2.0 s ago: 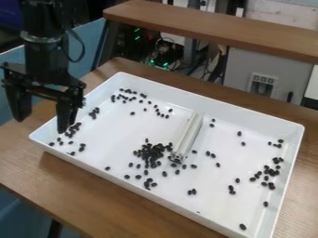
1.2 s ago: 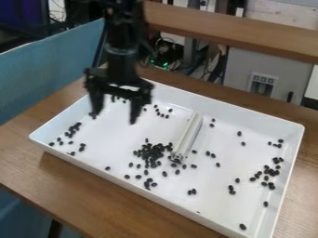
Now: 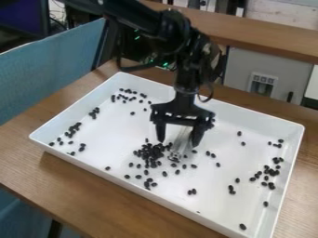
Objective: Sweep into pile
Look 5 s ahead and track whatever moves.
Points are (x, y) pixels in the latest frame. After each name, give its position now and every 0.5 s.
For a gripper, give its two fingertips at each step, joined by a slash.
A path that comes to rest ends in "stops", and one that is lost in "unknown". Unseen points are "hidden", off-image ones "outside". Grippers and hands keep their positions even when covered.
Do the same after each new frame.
aluminium extrusion bar: (183, 136) (177, 137) (189, 131) (211, 130) (254, 157) (258, 176) (259, 184) (227, 174) (173, 148) (112, 133) (76, 125)
black beans: (162, 148) (162, 148) (162, 148) (162, 148) (162, 148) (162, 148) (162, 148) (161, 148) (157, 147) (138, 140) (126, 138)
black robot gripper: (161, 142)/(194, 147) (166, 146)/(186, 149) (180, 138)/(199, 142) (202, 136)/(221, 140) (242, 163)/(265, 172) (247, 181)/(271, 189) (247, 189)/(269, 197) (215, 178)/(236, 187) (164, 152)/(181, 159) (106, 134)/(120, 142) (70, 125)/(85, 133)

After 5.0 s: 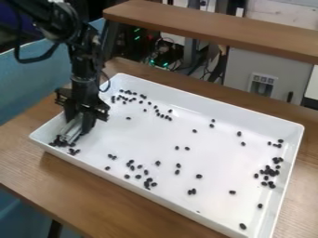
aluminium extrusion bar: (76, 125) (109, 122) (154, 135) (219, 172) (257, 200) (241, 201) (192, 180) (131, 157) (84, 138) (118, 135) (152, 131)
black beans: (126, 138) (126, 138) (126, 138) (126, 138) (126, 138) (126, 138) (125, 137) (120, 135) (114, 133) stops
black robot gripper: (70, 125)/(85, 133) (102, 125)/(118, 132) (146, 139)/(164, 146) (208, 176)/(229, 182) (245, 203)/(269, 211) (230, 204)/(252, 211) (183, 183)/(201, 193) (124, 157)/(141, 166) (78, 138)/(94, 148) (112, 135)/(128, 144) (147, 131)/(162, 141)

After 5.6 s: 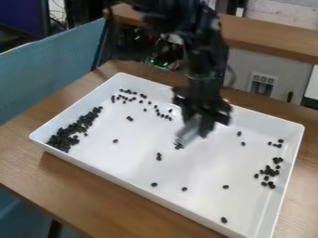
aluminium extrusion bar: (193, 128) (218, 142) (243, 157) (258, 165) (234, 148) (216, 139) (188, 131) (144, 120) (118, 118) (104, 118) (134, 119)
black beans: (113, 133) (113, 133) (113, 133) (113, 133) (113, 133) (113, 133) (112, 132) (109, 132) (107, 131) stops
black robot gripper: (188, 128)/(203, 137) (211, 144)/(228, 153) (235, 161)/(253, 170) (249, 170)/(267, 179) (225, 151)/(242, 157) (209, 142)/(226, 148) (181, 135)/(197, 140) (137, 123)/(154, 126) (110, 121)/(127, 125) (95, 122)/(114, 125) (126, 122)/(144, 126)

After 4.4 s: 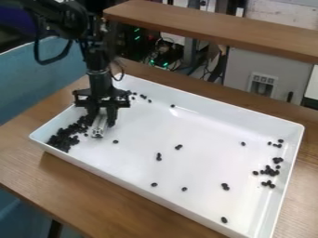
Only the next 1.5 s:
aluminium extrusion bar: (101, 120) (124, 116) (176, 131) (219, 154)
black robot gripper: (92, 124)/(111, 126) (115, 119)/(134, 123) (168, 135)/(185, 140) (211, 157)/(228, 165)

